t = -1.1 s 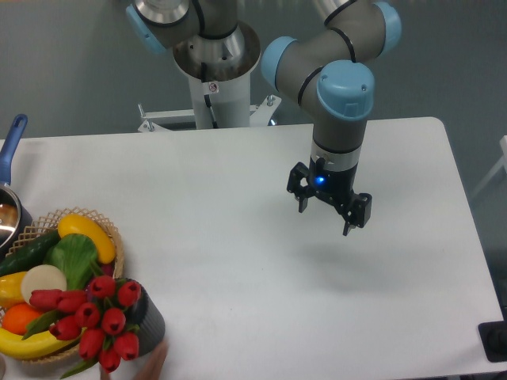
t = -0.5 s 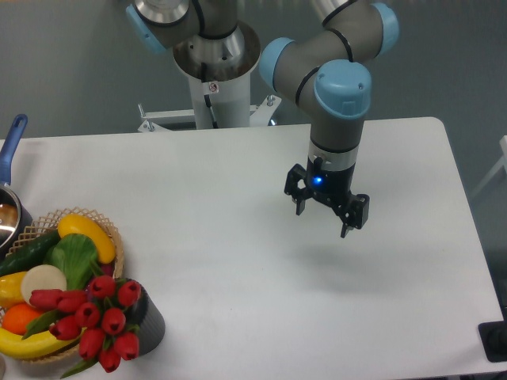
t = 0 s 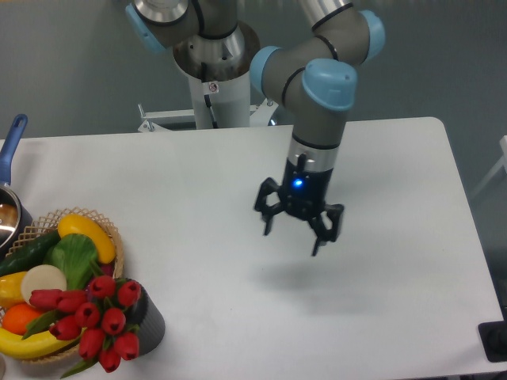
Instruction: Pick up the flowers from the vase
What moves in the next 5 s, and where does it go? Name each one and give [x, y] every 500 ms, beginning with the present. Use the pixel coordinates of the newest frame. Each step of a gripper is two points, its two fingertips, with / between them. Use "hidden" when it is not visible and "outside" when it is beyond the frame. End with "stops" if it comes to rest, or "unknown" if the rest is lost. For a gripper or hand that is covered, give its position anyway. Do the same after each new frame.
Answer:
red tulip bouquet: [97, 320] [97, 320] [97, 320] [95, 319] [92, 318] [89, 315] [88, 307] [90, 299] [85, 291] [73, 279] [78, 255]
gripper: [314, 251]/[270, 233] [226, 282]/[186, 253] [141, 287]/[109, 245] [132, 311]/[101, 267] [134, 315]/[103, 271] [116, 300]/[110, 292] [124, 296]/[124, 296] [127, 294]/[127, 294] [121, 287]/[121, 287] [101, 278]/[101, 278] [112, 257]/[112, 257]

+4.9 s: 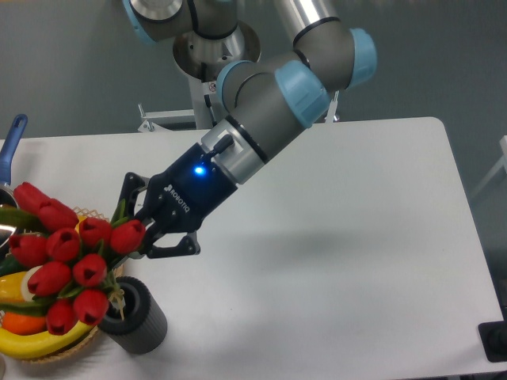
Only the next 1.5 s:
red tulip bouquet: [74, 259] [103, 245] [181, 254] [254, 294]
gripper: [108, 261]/[108, 261] [120, 248]/[120, 248] [207, 251]/[207, 251] [288, 282]/[288, 282]

